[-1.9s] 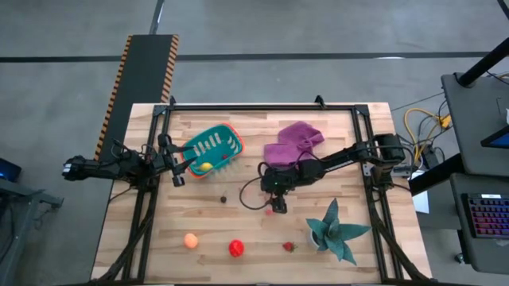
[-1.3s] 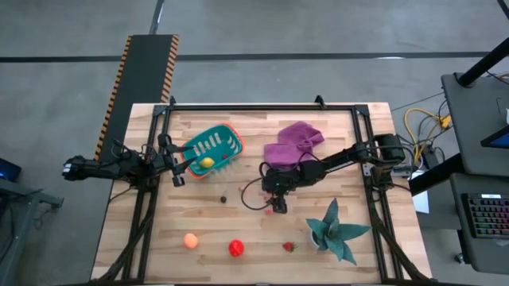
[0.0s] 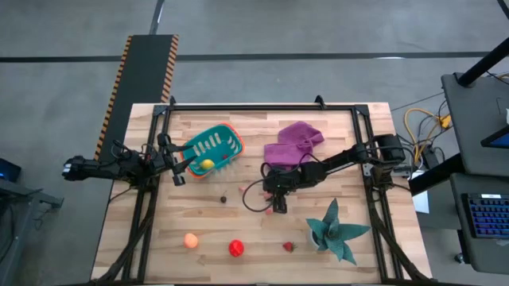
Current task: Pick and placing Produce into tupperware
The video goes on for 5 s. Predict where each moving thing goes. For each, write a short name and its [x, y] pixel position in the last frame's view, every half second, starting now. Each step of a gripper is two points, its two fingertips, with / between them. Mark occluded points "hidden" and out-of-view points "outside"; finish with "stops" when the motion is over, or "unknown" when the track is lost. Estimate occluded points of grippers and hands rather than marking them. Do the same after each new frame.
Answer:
small pink fruit: [266, 196] [266, 195] [263, 192] [250, 182] [237, 166] [226, 143] [221, 146] [226, 145] hidden hidden [220, 149]
robot's right gripper: [266, 200]/[266, 191] [266, 197]/[266, 194] [265, 196]/[265, 195] [249, 192]/[249, 191] [236, 165]/[236, 163] [224, 142]/[224, 141] [219, 142]/[220, 141] [225, 145]/[225, 144] [232, 145]/[232, 144] [232, 149]/[232, 144] [233, 146]/[232, 135]

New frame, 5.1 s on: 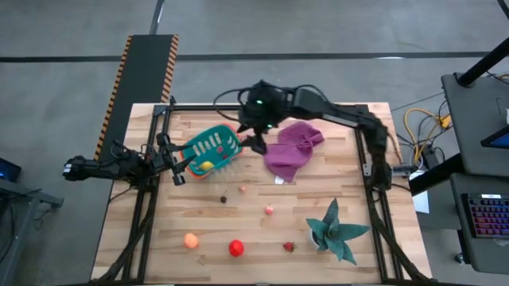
small pink fruit: [269, 211] [269, 211] [269, 211] hidden hidden hidden hidden hidden hidden [241, 222] [256, 234]
robot's right gripper: [238, 146]/[236, 134] [268, 171]/[266, 157] [269, 194]/[268, 181] [268, 213]/[266, 200] [265, 218]/[264, 206] [267, 216]/[266, 205] [268, 214]/[267, 207] [263, 208]/[263, 205] [246, 194]/[246, 191] [236, 206]/[235, 202] [259, 237]/[255, 236]

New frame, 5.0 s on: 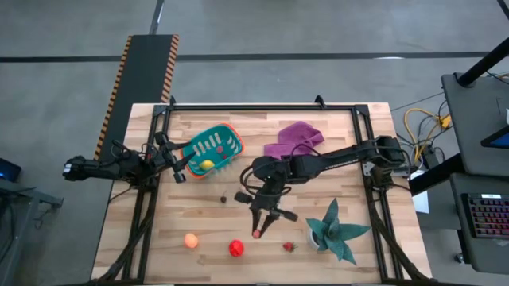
small pink fruit: [256, 234] [254, 232] [248, 225] [241, 203] [238, 144] [234, 142] [223, 136] [224, 139] hidden [225, 146] [225, 146]
robot's right gripper: [259, 237]/[255, 236] [257, 237]/[253, 235] [255, 231]/[251, 229] [230, 202]/[228, 198] [238, 146]/[239, 143] [233, 143]/[234, 141] [221, 135]/[222, 134] [224, 139]/[225, 137] [228, 147]/[229, 144] [225, 150]/[227, 142] [235, 168]/[233, 157]

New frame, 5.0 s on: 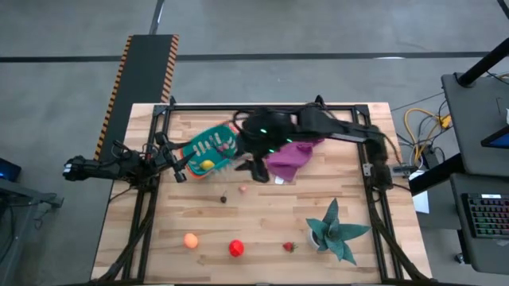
robot's right gripper: [235, 168]/[233, 157] [270, 174]/[268, 161] [275, 176]/[275, 164] [268, 198]/[266, 186] [262, 222]/[262, 210] [273, 240]/[272, 229] [280, 246]/[279, 235] [284, 250]/[282, 232] [287, 252]/[286, 233] stops

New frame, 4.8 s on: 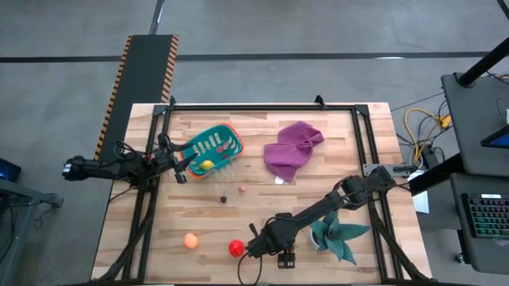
red strawberry: [289, 247] hidden hidden hidden hidden hidden [252, 256] [239, 234] [246, 173] [244, 172] [235, 198]
robot's right gripper: [289, 254]/[287, 236] [289, 250]/[288, 238] [290, 247]/[290, 241] [289, 250]/[289, 244] [269, 240]/[268, 234] [249, 231]/[247, 224] [251, 265]/[244, 259] [241, 251]/[236, 244] [243, 160]/[247, 153] [243, 167]/[246, 160] [231, 209]/[230, 201]

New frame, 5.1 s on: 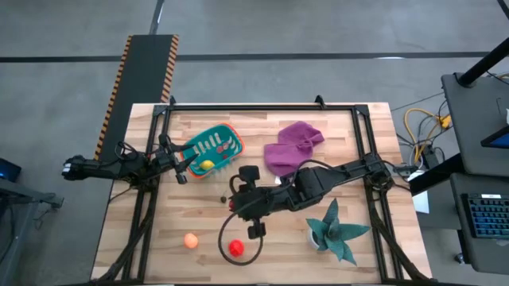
red strawberry: [233, 203] [232, 197] [225, 167] [217, 137] [218, 131] [216, 129] [218, 133] [222, 142] [225, 152] stops
robot's left gripper: [195, 146]/[198, 154] [195, 146]/[198, 154] [196, 147]/[199, 155] [196, 147]/[199, 155] [187, 141]/[190, 149] [182, 137]/[184, 145] stops
robot's right gripper: [231, 209]/[230, 201] [230, 205]/[229, 197] [221, 173]/[221, 166] [211, 134]/[211, 128] [214, 137]/[214, 131] [212, 130]/[213, 125] [213, 136]/[214, 131] [219, 144]/[219, 139] [221, 149]/[222, 140] [222, 153]/[222, 139] [247, 161]/[245, 144]

